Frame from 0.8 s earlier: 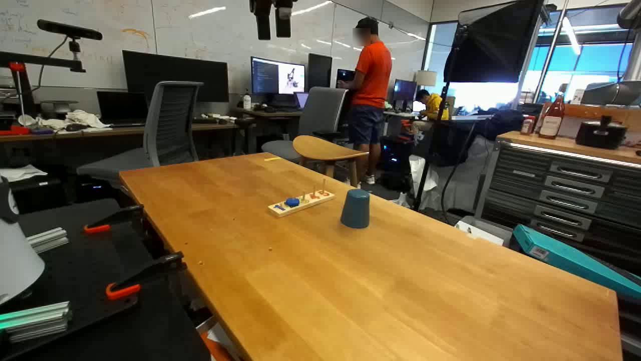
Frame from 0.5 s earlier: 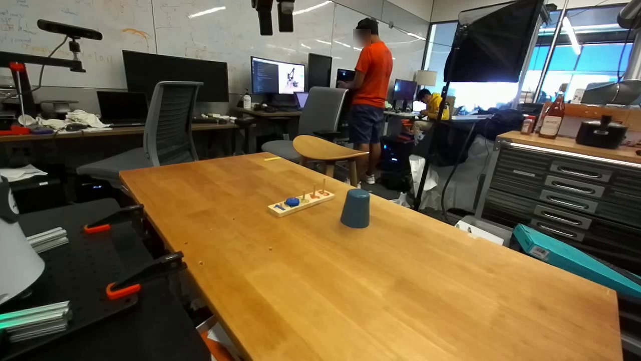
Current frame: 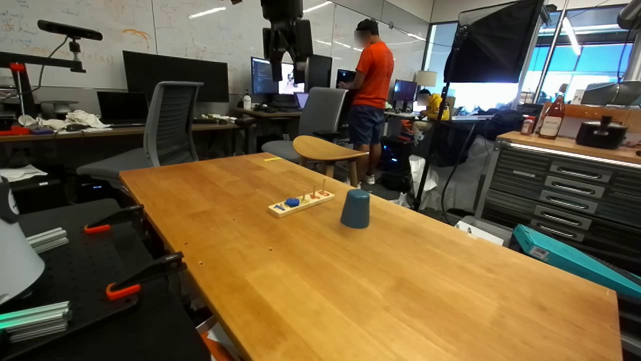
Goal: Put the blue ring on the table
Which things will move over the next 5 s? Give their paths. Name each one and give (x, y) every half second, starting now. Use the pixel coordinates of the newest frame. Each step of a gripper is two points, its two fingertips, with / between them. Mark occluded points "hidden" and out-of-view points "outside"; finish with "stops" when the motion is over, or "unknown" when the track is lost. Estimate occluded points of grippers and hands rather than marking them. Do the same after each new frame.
gripper: (300, 84)/(279, 82) (312, 140)/(292, 133) (306, 159)/(287, 152) (296, 173)/(278, 165) (295, 187)/(278, 179) (303, 200)/(287, 191) (306, 203)/(290, 194) (302, 199)/(286, 191) (302, 201)/(287, 192) (300, 204)/(286, 196) (296, 205)/(289, 200)

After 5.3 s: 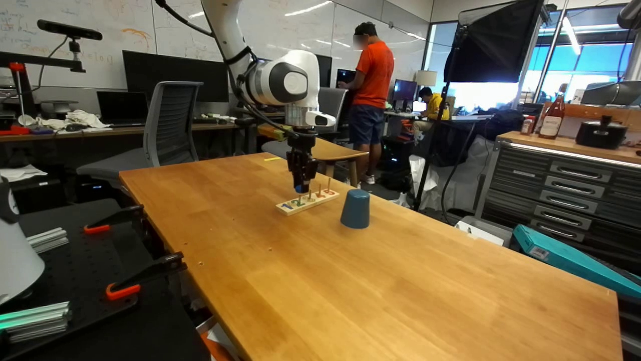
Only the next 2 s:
blue ring: (301, 189) (306, 195) (307, 207) (300, 224) (299, 226)
gripper: (305, 192)/(298, 189) (333, 176)/(326, 172) (307, 213)/(300, 207) (320, 199)/(308, 191) (338, 124)/(315, 119)

